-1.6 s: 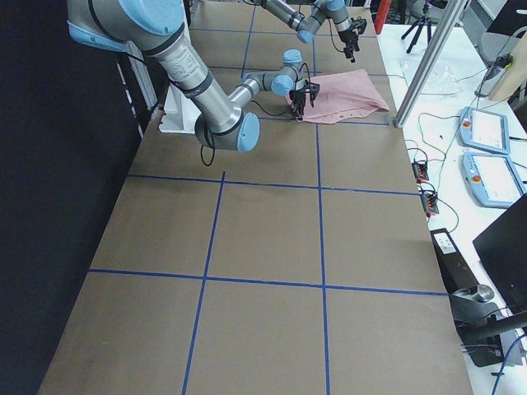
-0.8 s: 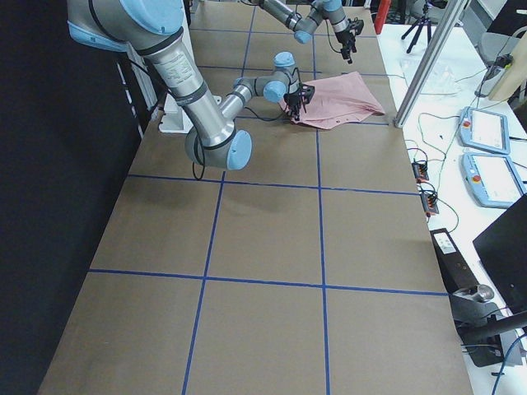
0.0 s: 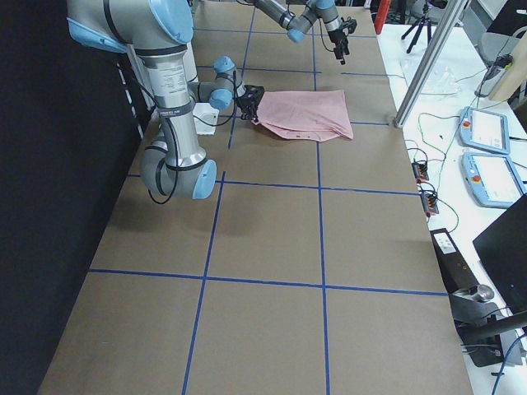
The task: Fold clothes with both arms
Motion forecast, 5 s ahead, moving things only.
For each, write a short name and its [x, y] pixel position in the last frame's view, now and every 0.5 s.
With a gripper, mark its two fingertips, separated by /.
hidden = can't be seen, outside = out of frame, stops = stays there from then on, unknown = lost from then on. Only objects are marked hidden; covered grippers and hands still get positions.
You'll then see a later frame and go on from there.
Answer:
robot's left gripper: [348, 57]/[344, 66] [321, 64]/[318, 70] [279, 72]/[278, 76] [255, 88]/[256, 91] [249, 92]/[250, 95] stops

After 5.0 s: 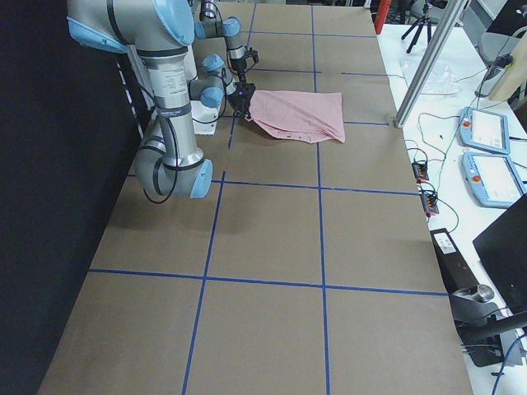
pink cloth garment: [297, 115] [297, 115] [296, 115] [283, 113] [273, 112] [276, 114] [279, 116] [282, 118] [286, 119] [289, 121] [290, 121]
robot's left gripper: [245, 91]/[246, 95] [245, 92]/[246, 95] [246, 93]/[246, 93] [245, 82]/[245, 82] [237, 57]/[237, 57] [250, 63]/[250, 63] [274, 70]/[274, 70] [300, 79]/[300, 79] [325, 75]/[325, 83] [325, 69]/[324, 79] [324, 34]/[318, 43]
robot's right gripper: [251, 118]/[250, 118] [250, 118]/[250, 118] [250, 118]/[250, 119] [247, 111]/[247, 112] [235, 99]/[235, 99] [241, 104]/[240, 105] [263, 108]/[263, 109] [292, 121]/[292, 122] [328, 132]/[326, 140] [335, 128]/[333, 142] [337, 145]/[341, 162]

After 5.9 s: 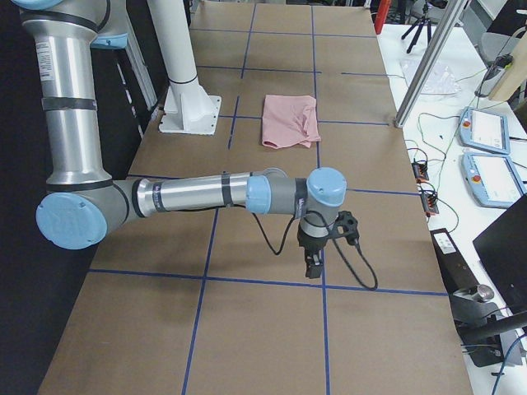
robot's right gripper: [304, 245]/[310, 273] [272, 265]/[273, 295] stops

